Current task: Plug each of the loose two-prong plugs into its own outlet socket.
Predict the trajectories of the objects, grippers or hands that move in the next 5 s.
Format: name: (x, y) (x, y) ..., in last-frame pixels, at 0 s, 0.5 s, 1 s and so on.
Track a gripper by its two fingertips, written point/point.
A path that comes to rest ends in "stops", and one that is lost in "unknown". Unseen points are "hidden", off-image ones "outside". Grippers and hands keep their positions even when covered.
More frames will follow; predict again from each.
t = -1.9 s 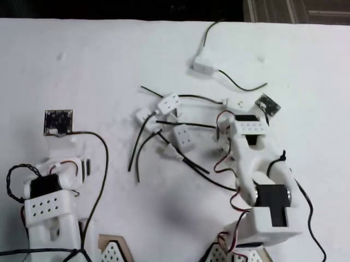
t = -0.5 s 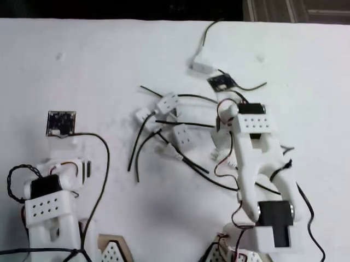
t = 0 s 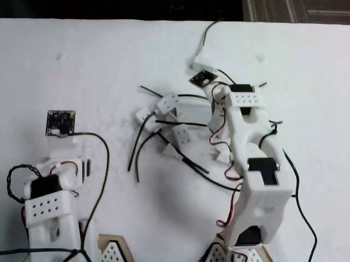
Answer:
white two-prong plug: (225, 129) (218, 135) (210, 145) (204, 171) (206, 173) (199, 170) (206, 157) (228, 138) (235, 141) (241, 143) (240, 144)
left gripper: (88, 171)/(81, 171) (88, 171)/(81, 171) (88, 171)/(81, 171) (88, 171)/(81, 171) (88, 171)/(81, 171) (88, 171)/(81, 171) (88, 170)/(81, 170) (100, 156)/(91, 154) (133, 128)/(120, 122) (162, 106)/(144, 96) (171, 110)/(154, 101)
right gripper: (214, 136)/(227, 125) (213, 139)/(223, 129) (206, 149)/(214, 141) (200, 175)/(208, 167) (202, 177)/(210, 168) (196, 175)/(204, 166) (201, 162)/(210, 154) (223, 143)/(234, 139) (230, 146)/(240, 145) (235, 148)/(245, 149) (234, 149)/(245, 150)

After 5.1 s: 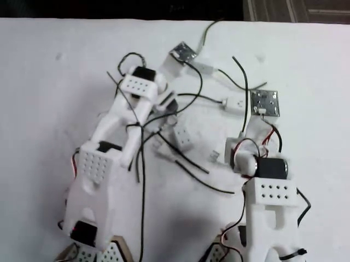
white two-prong plug: (240, 144) (240, 144) (240, 144) (240, 145) (239, 146) (239, 147) (221, 153) (177, 168) (159, 169) (157, 167) (157, 172)
white outlet socket: (168, 104) (163, 109) (161, 109) hidden (143, 176) (150, 180) stops
left gripper: (173, 111)/(156, 102) (171, 116)/(156, 105) (164, 130)/(149, 119) (152, 162)/(138, 152) (153, 182)/(136, 170) (162, 181)/(135, 165) (131, 169)/(103, 159) (80, 171)/(52, 173) (84, 176)/(59, 177) stops
right gripper: (234, 149)/(245, 150) (234, 149)/(245, 150) (234, 149)/(245, 150) (234, 150)/(244, 151) (233, 150)/(244, 151) (233, 151)/(244, 152) (215, 156)/(226, 155) (171, 169)/(180, 163) (150, 166)/(160, 160) (148, 166)/(157, 160) (148, 171)/(157, 164)

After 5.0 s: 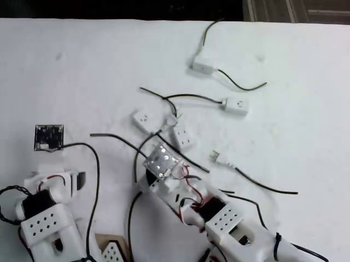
white two-prong plug: (157, 172) (159, 175) (160, 174) (163, 172) (165, 170) (170, 164) (174, 160) (174, 154) (171, 153) (170, 152) (173, 149)
right gripper: (148, 171)/(157, 164) (150, 171)/(159, 165) (153, 170)/(162, 164) (156, 168)/(165, 164) (159, 173)/(168, 167) (163, 174)/(173, 167) (167, 164)/(178, 159) (168, 158)/(179, 154) (166, 158)/(176, 153) (165, 157)/(176, 152) (168, 154)/(179, 149)

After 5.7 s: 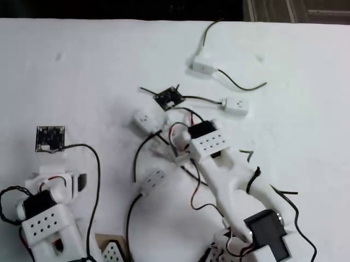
white two-prong plug: (177, 145) (178, 145) (179, 146) (182, 146) (185, 145) (185, 147) (184, 148) (184, 148) (184, 148) (189, 146) (186, 158)
left gripper: (86, 178)/(61, 179) (86, 178)/(61, 179) (86, 178)/(61, 179) (86, 178)/(61, 179) (86, 178)/(61, 179) (86, 178)/(61, 179) (86, 178)/(61, 179) (86, 178)/(61, 179) (86, 178)/(61, 179) (86, 178)/(61, 179) (93, 153)/(65, 155)
right gripper: (173, 150)/(183, 145) (174, 151)/(183, 145) (175, 151)/(184, 146) (177, 151)/(186, 145) (181, 150)/(190, 144) (180, 151)/(190, 145) (179, 152)/(189, 146) (180, 152)/(189, 145) (180, 152)/(189, 146) (185, 150)/(194, 143) (179, 160)/(189, 153)

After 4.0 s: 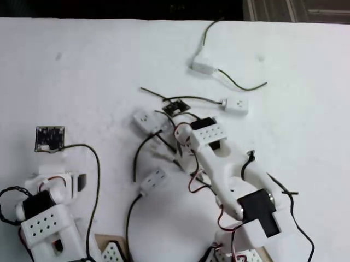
white two-prong plug: (184, 148) (189, 146) (186, 158) (175, 175) (161, 187) (156, 190) (156, 187) (156, 185) (159, 181) (161, 177) (162, 174)
left gripper: (86, 178)/(61, 179) (86, 178)/(61, 179) (93, 153)/(65, 155) (99, 136)/(82, 136) (113, 141)/(108, 141) (120, 148)/(116, 148) (117, 151)/(114, 151) (115, 154)/(112, 154) (112, 160)/(108, 159) (109, 165)/(105, 163) (106, 169)/(101, 166)
right gripper: (180, 152)/(189, 146) (185, 150)/(194, 143) (179, 160)/(189, 153) (164, 172)/(175, 165) (148, 183)/(159, 174) (143, 186)/(153, 177) (143, 184)/(154, 176) (144, 181)/(154, 174) (148, 176)/(158, 170) (152, 171)/(162, 166) (154, 166)/(165, 162)

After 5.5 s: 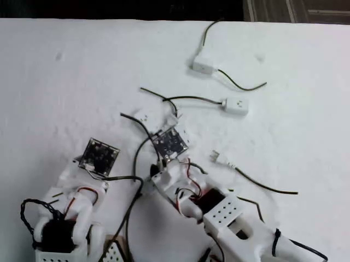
white two-prong plug: (161, 171) (163, 174) (163, 175) (165, 177) (166, 182) (164, 175) (162, 171) (165, 175) (168, 180) (166, 180) (163, 180)
white outlet socket: (153, 183) (155, 185) (155, 186) (157, 189) (162, 195) (161, 193) (160, 192) (165, 198) (172, 207) (173, 209) (175, 211)
left gripper: (106, 169)/(101, 166) (106, 169)/(101, 166) (105, 169)/(100, 166) (87, 163)/(81, 162) (87, 163)/(81, 162) (87, 163)/(81, 162) (87, 163)/(81, 162) (87, 163)/(81, 162) (92, 162)/(86, 161) (115, 162)/(111, 160) (139, 161)/(136, 158)
right gripper: (153, 166)/(164, 162) (155, 169)/(166, 165) (156, 170)/(167, 165) (159, 174)/(168, 169) (161, 181)/(170, 174) (157, 175)/(168, 169) (156, 171)/(166, 165) (159, 176)/(169, 170) (161, 179)/(172, 172) (158, 174)/(169, 169) (154, 170)/(166, 166)

